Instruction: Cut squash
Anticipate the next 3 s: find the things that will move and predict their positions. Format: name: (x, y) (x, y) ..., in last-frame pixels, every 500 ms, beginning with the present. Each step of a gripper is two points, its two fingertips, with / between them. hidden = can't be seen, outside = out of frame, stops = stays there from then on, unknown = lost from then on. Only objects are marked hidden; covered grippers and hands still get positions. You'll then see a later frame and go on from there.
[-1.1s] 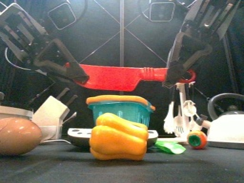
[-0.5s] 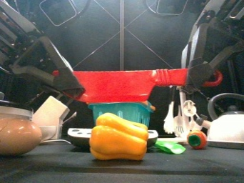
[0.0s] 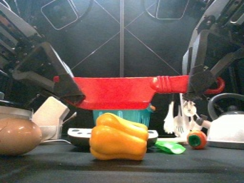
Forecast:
red toy knife: (133, 92) (133, 92) (134, 94) (137, 103) (139, 112) (140, 119) (140, 123)
left gripper: (84, 98)/(78, 105) (85, 99)/(79, 105) (87, 100)/(80, 107) (87, 109)/(81, 116) (88, 117)/(82, 124) (88, 124)/(82, 131) (87, 130)/(80, 136)
right gripper: (193, 98)/(185, 98) (193, 99)/(185, 99) (193, 100)/(185, 100) (195, 113)/(187, 112) (198, 125)/(189, 123) (199, 133)/(190, 130) (199, 135)/(190, 133)

